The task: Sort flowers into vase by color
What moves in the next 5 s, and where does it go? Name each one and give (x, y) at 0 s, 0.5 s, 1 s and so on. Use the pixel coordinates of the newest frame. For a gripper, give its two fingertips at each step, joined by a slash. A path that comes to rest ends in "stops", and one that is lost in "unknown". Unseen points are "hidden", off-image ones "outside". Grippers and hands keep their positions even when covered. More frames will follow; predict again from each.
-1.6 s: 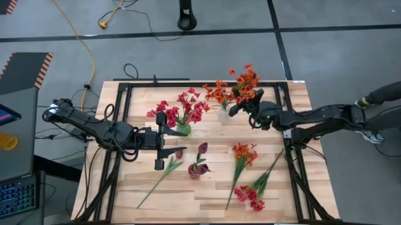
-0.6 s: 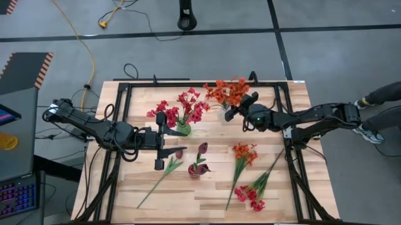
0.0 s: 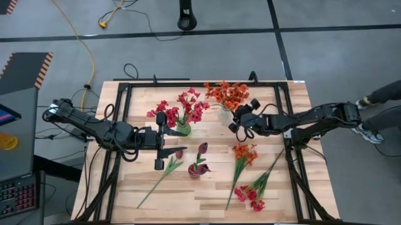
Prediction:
orange flower bunch: (241, 165) (241, 165) (241, 165) (241, 165) (241, 165) (241, 165) (240, 164) (237, 158) (233, 150) (233, 140) (239, 128)
robot's left gripper: (187, 136)/(187, 147) (187, 136)/(187, 147) (187, 136)/(187, 147) (187, 139)/(187, 149) (171, 129)/(171, 136) (169, 129)/(169, 136) (169, 130)/(169, 137) (169, 130)/(169, 137) (166, 128)/(166, 135) (162, 127)/(163, 134) (161, 125)/(161, 132)
robot's right gripper: (231, 111)/(235, 106) (233, 124)/(237, 118) (237, 153)/(238, 147) (239, 168)/(243, 166) (242, 174)/(247, 174) (236, 173)/(242, 174) (234, 174)/(239, 174) (236, 173)/(239, 173) (237, 171)/(238, 171) (233, 147)/(233, 147) (239, 140)/(239, 139)

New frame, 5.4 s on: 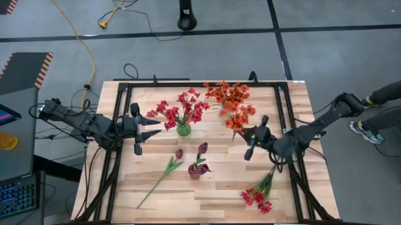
orange flower bunch: (237, 119) (229, 112) (226, 109) (224, 112) (226, 104) (227, 101) (231, 99) stops
robot's left gripper: (161, 123)/(161, 130) (161, 123)/(162, 130) (161, 123)/(162, 130) (161, 123)/(162, 130) (161, 124)/(162, 130) (161, 124)/(162, 130) (161, 124)/(162, 130) (161, 124)/(162, 131) (161, 127)/(162, 134) (161, 131)/(161, 138) (162, 134)/(162, 144)
robot's right gripper: (236, 129)/(236, 128) (226, 117)/(226, 115) (225, 110)/(226, 108) (226, 110)/(226, 109) (227, 106)/(228, 105) (229, 104)/(229, 103) (231, 104)/(232, 103) (231, 105)/(232, 104) (231, 110)/(235, 104) (233, 119)/(237, 112) (235, 124)/(239, 116)

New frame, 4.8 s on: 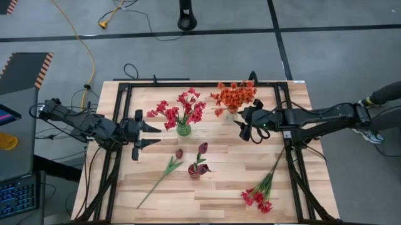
dark purple tulip: (166, 173) (166, 173) (166, 173) (166, 173) (166, 173) (165, 171) (167, 170) (172, 167) (175, 162) (177, 156) (178, 150)
robot's left gripper: (161, 132)/(161, 140) (168, 146)/(167, 156) (167, 160)/(167, 167) (161, 172)/(163, 178) (164, 171)/(167, 176) (165, 169)/(168, 171) (167, 170)/(167, 170) (170, 172)/(170, 172) (177, 172)/(177, 172) (180, 163)/(180, 163) (184, 155)/(184, 155)
robot's right gripper: (234, 121)/(238, 113) (236, 130)/(239, 121) (237, 140)/(240, 130) (239, 146)/(241, 136) (240, 149)/(241, 139) (240, 149)/(241, 139) (240, 149)/(241, 139) (241, 148)/(242, 139) (244, 148)/(245, 138) stops

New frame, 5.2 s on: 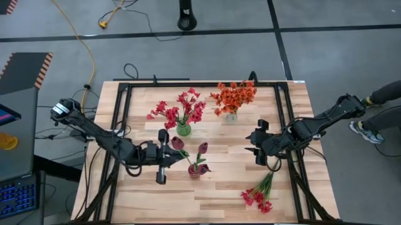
dark purple tulip: (181, 150) (185, 152) (188, 159) (183, 160) (182, 161) stops
pink-red flower bunch: (262, 189) (262, 189) (262, 189) (262, 189) (262, 189) (262, 189) (262, 190) (258, 189) (249, 186) (234, 169) (230, 154)
robot's left gripper: (187, 155)/(187, 155) (188, 158)/(188, 158) (188, 155)/(188, 162) (178, 156)/(177, 168) (176, 156)/(174, 168) (176, 156)/(174, 168) (176, 156)/(174, 168) (176, 156)/(174, 168) (174, 155)/(172, 167) (165, 152)/(162, 164) (163, 147)/(160, 160)
robot's right gripper: (245, 149)/(246, 139) (245, 149)/(246, 139) (245, 149)/(246, 139) (252, 162)/(251, 152) (269, 179)/(266, 169) (274, 177)/(270, 169) (276, 178)/(272, 170) (274, 179)/(270, 173) (270, 177)/(270, 176) (250, 168)/(250, 167) (237, 155)/(237, 153)

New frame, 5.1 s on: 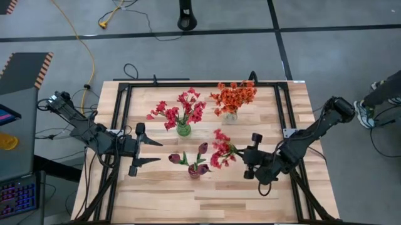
pink-red flower bunch: (229, 151) (226, 137) (227, 133) (227, 118) (225, 112) (225, 112) (225, 112) (225, 111) (224, 109) (209, 113) (190, 119)
robot's left gripper: (163, 147)/(161, 159) (162, 136)/(163, 148) (164, 126)/(164, 139) (178, 119)/(180, 132) (200, 113)/(202, 127) (212, 111)/(215, 124) (213, 111)/(215, 124) (214, 115)/(215, 119) (214, 116)/(214, 117) (212, 115)/(213, 116) (184, 117)/(185, 118)
robot's right gripper: (236, 152)/(236, 150) (224, 139)/(224, 138) (218, 132)/(218, 130) (213, 120)/(214, 119) (210, 120)/(211, 118) (210, 120)/(211, 119) (210, 120)/(210, 118) (210, 120)/(210, 118) (210, 120)/(211, 118) (210, 120)/(213, 113) (223, 120)/(227, 111)

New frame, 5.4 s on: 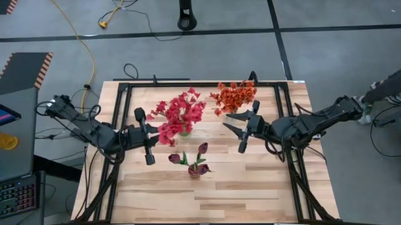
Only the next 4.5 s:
pink-red flower bunch: (175, 124) (172, 122) (169, 121) (171, 118) (176, 110) (177, 109) (175, 112) (172, 114) stops
robot's left gripper: (172, 130)/(172, 130) (166, 143)/(166, 143) (169, 130)/(169, 131) (178, 122)/(178, 122) (179, 115)/(180, 116) (181, 116)/(181, 117) (179, 113)/(181, 121) (172, 117)/(174, 127) (164, 116)/(166, 126) (156, 115)/(158, 125)
robot's right gripper: (224, 122)/(227, 114) (220, 122)/(223, 114) (219, 121)/(222, 113) (219, 122)/(222, 114) (219, 122)/(222, 115) (219, 122)/(222, 115) (220, 123)/(222, 115) (220, 122)/(222, 115) (223, 121)/(226, 113) (245, 115)/(246, 112)

